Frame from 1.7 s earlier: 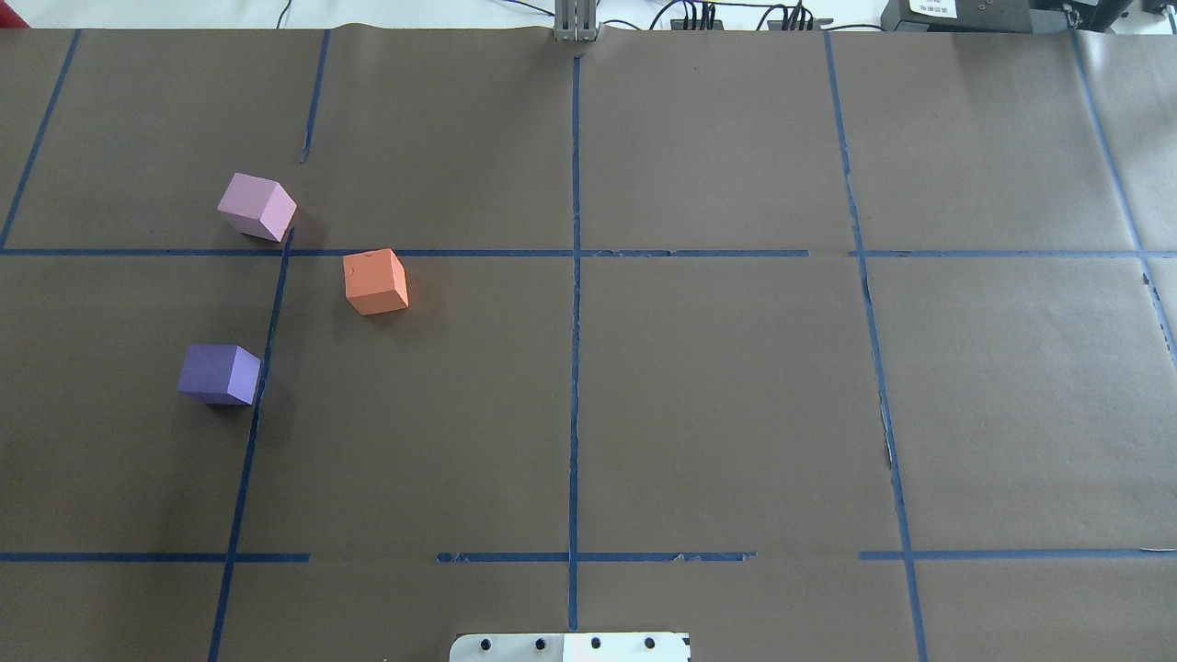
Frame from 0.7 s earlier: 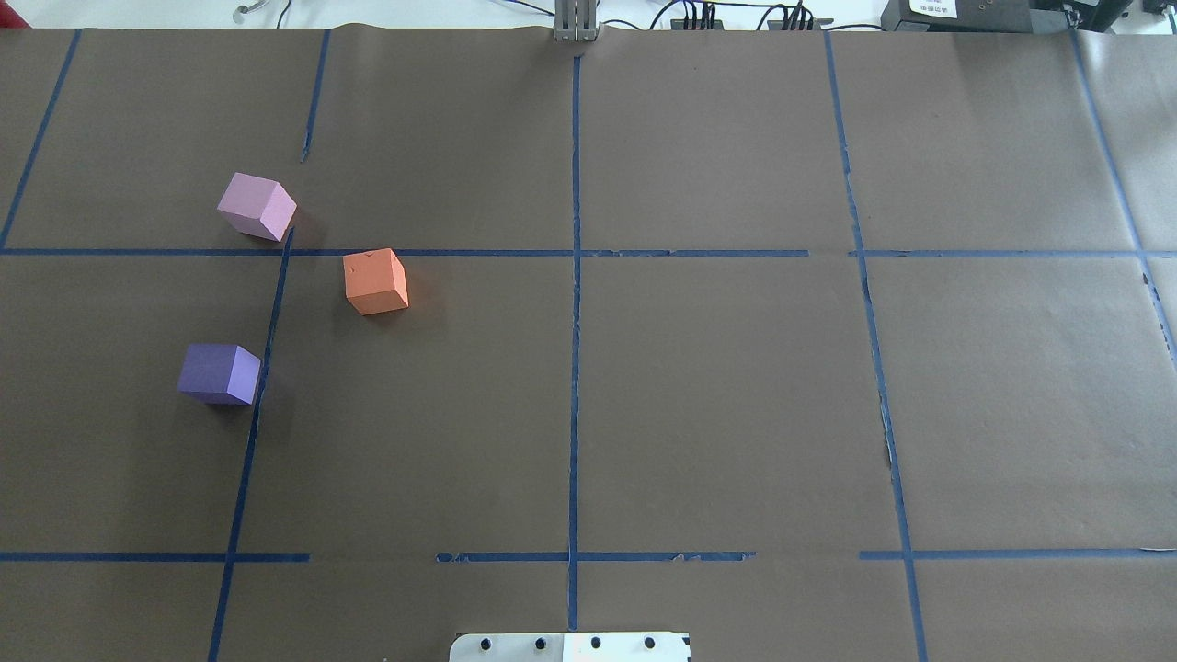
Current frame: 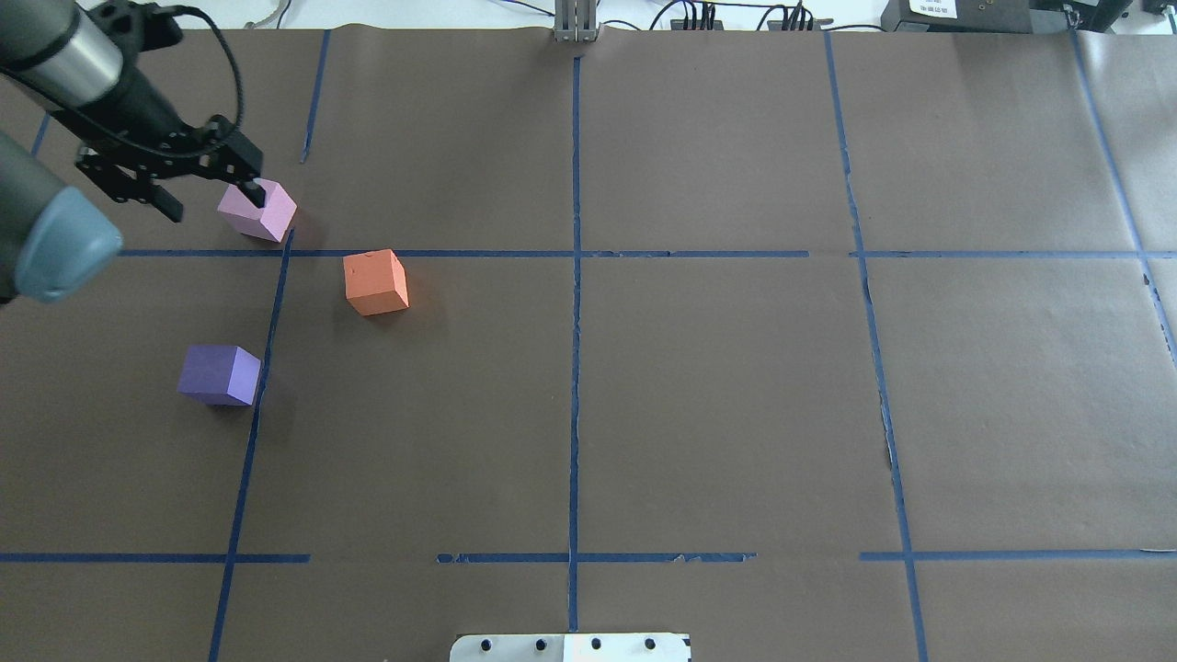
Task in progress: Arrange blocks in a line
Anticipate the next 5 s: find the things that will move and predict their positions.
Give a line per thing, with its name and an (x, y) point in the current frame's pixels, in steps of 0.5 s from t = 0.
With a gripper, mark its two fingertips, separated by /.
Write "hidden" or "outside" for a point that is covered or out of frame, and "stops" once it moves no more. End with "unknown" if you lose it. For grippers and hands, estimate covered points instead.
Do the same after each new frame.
orange block: (375, 281) (375, 281) (375, 281) (375, 281) (375, 281) (375, 281) (377, 283) (343, 249) (254, 234) (151, 228) (140, 234)
robot's left gripper: (177, 212)/(253, 200) (308, 264)/(378, 246) (337, 282)/(405, 262) (344, 284)/(410, 267) (340, 281)/(405, 264) (341, 281)/(405, 265) (357, 289)/(403, 279) (330, 256)/(372, 249) (219, 202)/(271, 201) (97, 216)/(149, 221) (115, 233)/(161, 233)

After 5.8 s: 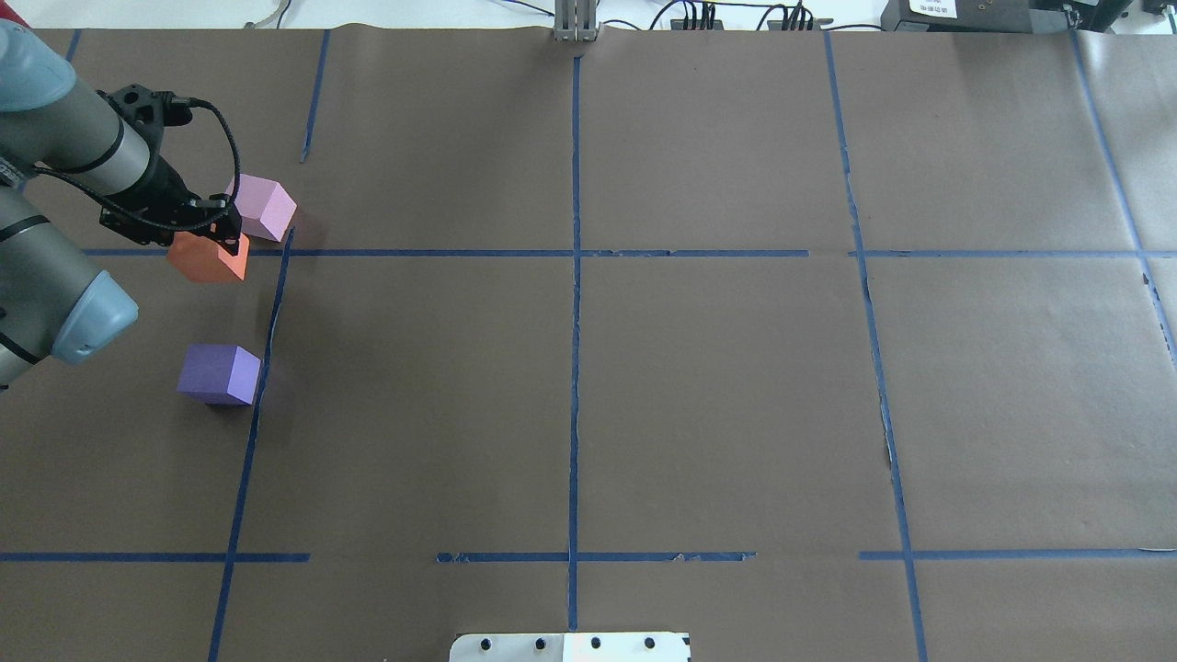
orange block: (208, 252) (223, 269) (231, 278) stops
robot's left gripper: (192, 252)/(233, 251) (208, 272)/(248, 270) (216, 283)/(256, 281) (218, 285)/(258, 284) (202, 282)/(267, 279) (161, 255)/(230, 252) outside/(27, 159) outside outside outside outside

